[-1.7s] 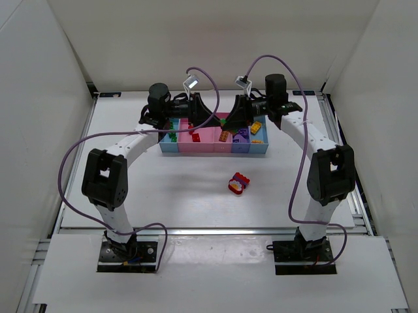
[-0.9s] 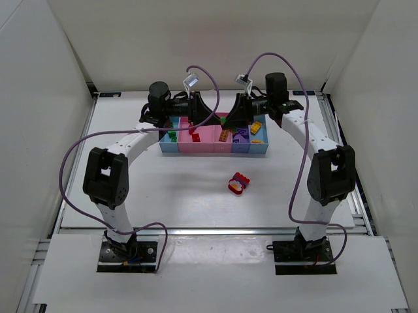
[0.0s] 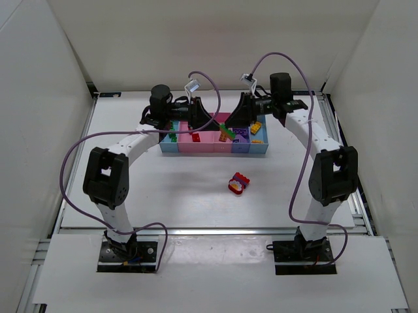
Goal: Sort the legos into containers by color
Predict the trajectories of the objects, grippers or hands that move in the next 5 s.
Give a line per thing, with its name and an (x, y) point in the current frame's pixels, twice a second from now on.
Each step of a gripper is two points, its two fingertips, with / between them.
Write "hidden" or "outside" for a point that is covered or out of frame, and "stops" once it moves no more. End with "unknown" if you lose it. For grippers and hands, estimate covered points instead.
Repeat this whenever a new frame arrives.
robot's right gripper: (224, 125)/(224, 123) (226, 126)/(225, 123) (225, 126)/(224, 124) (224, 126)/(224, 125) (224, 125)/(224, 123) (227, 122)/(226, 121) (227, 122)/(226, 121) (232, 117)/(232, 116) (228, 126)/(227, 121) (224, 130)/(222, 126) (224, 126)/(222, 123)

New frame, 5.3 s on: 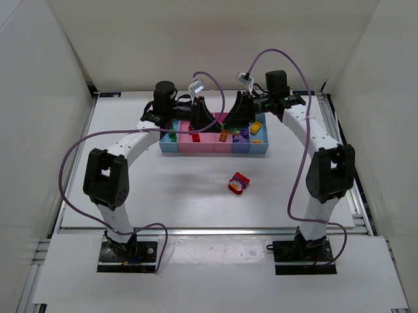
green lego brick: (231, 128) (231, 128) (232, 126) (237, 118) (245, 115) (253, 122) (258, 125) (259, 124) (258, 123) (232, 120) (193, 126)
brown lego plate: (230, 131) (230, 130) (230, 131) (232, 135) (230, 137) (221, 125) hidden (222, 136) stops
robot's left gripper: (222, 128)/(222, 131) (221, 127)/(221, 130) (221, 127)/(221, 130) (225, 136)/(225, 139) (224, 138)/(224, 141) (210, 121)/(215, 124) (209, 127)/(214, 130) (212, 129)/(220, 133) (205, 130)/(217, 135) (164, 110)/(183, 113) (123, 126)/(143, 121)
robot's right gripper: (223, 126)/(221, 123) (221, 126)/(220, 124) (222, 124)/(221, 122) (229, 113)/(229, 110) (234, 113)/(235, 111) (244, 116)/(248, 114) (249, 120)/(252, 118) (251, 120)/(255, 117) (250, 120)/(254, 118) (225, 116)/(227, 114) (187, 125)/(188, 122)

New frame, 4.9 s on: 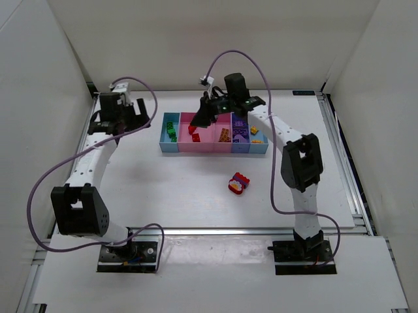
green lego brick: (197, 125) (171, 132) (168, 130) (168, 137) (169, 140) (169, 140) (169, 140) hidden hidden hidden hidden
robot's left gripper: (129, 123)/(149, 120) (121, 134)/(140, 128) (122, 137)/(141, 132) (123, 134)/(142, 130) (125, 132)/(143, 129) (127, 128)/(145, 126) (133, 128)/(150, 127) (145, 118)/(162, 121) (187, 130)/(196, 142) (193, 136)/(202, 148) (219, 160)/(222, 171)
robot's right gripper: (190, 124)/(192, 120) (165, 129)/(167, 126) (159, 127)/(161, 124) (160, 134)/(163, 129) (157, 133)/(162, 122) (154, 124)/(160, 112) (149, 108)/(156, 94) (164, 89)/(176, 74) (235, 102)/(250, 91) (246, 157)/(249, 150) (265, 166)/(270, 162)

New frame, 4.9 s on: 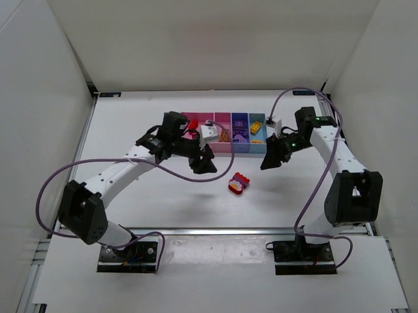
rounded red lego with flower print: (236, 186) (236, 186) (236, 186) (236, 186) (236, 186) (236, 186) (236, 186) (235, 186) (232, 176) (223, 137) (218, 119)
purple and red lego stack: (241, 179) (241, 179) (241, 179) (241, 179) (241, 179) (241, 179) (241, 179) (240, 179) (236, 169) (225, 128) (218, 110)
robot's left gripper: (214, 157)/(217, 170) (233, 163)/(244, 177) (243, 173)/(257, 184) (240, 169)/(255, 179) (234, 169)/(251, 179) (237, 172)/(254, 182) (237, 173)/(252, 182) (237, 174)/(250, 182) (236, 171)/(249, 179) (215, 120)/(231, 118) (208, 106)/(223, 101)
robot's right gripper: (260, 168)/(264, 163) (274, 164)/(282, 161) (287, 167)/(296, 164) (293, 168)/(301, 165) (293, 168)/(301, 166) (296, 168)/(304, 166) (298, 168)/(306, 167) (299, 169)/(306, 167) (298, 167)/(305, 165) (288, 152)/(295, 149) (240, 134)/(249, 131)

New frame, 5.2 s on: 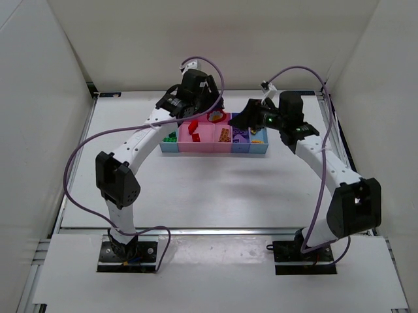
rounded red lego with flower print: (217, 117) (215, 115) (213, 113) (213, 112) (211, 109) (212, 111) (211, 115) (206, 121) (201, 124) (191, 140) (191, 140)
purple and red lego stack: (217, 108) (214, 106) (211, 104) (212, 103) (211, 100) (212, 100) (206, 97) (192, 91) (175, 89) (169, 91) (174, 93)
small red lego brick: (196, 138) (196, 138) (196, 138) (196, 138) (196, 138) (196, 138) (196, 138) (196, 138) (196, 138) (201, 138) (205, 137)
robot's left gripper: (206, 105)/(222, 99) (204, 104)/(219, 97) (200, 104)/(215, 96) (203, 102)/(218, 94) (204, 99)/(218, 91) (205, 100)/(219, 92) (203, 100)/(217, 92) (180, 89)/(194, 81) (163, 89)/(177, 81) (158, 90)/(172, 81) (167, 95)/(180, 85)
robot's right gripper: (228, 122)/(237, 121) (213, 106)/(221, 107) (222, 104)/(231, 105) (214, 110)/(222, 111) (211, 113)/(215, 113) (208, 112)/(216, 112) (209, 113)/(212, 113) (204, 123)/(208, 122) (198, 125)/(203, 124) (194, 135)/(203, 131) (191, 115)/(199, 110)

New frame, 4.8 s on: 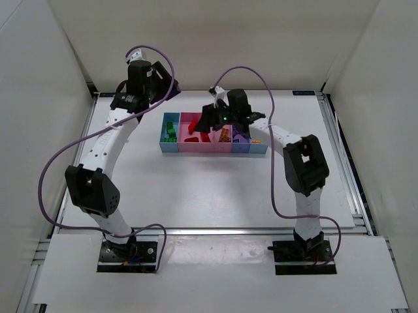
purple and red lego stack: (173, 92) (177, 94) (181, 94) (182, 93) (182, 92) stops
robot's left gripper: (163, 91)/(176, 82) (171, 95)/(183, 85) (174, 95)/(187, 86) (173, 93)/(187, 84) (174, 92)/(187, 84) (175, 91)/(188, 82) (176, 91)/(189, 82) stops
robot's right gripper: (194, 129)/(202, 125) (187, 102)/(194, 98) (177, 101)/(185, 100) (180, 98)/(189, 99) (187, 94)/(197, 98) (186, 94)/(195, 98) (184, 91)/(193, 96) (185, 91)/(194, 97) (185, 93)/(194, 99) (185, 93)/(193, 98) (185, 93)/(192, 96)

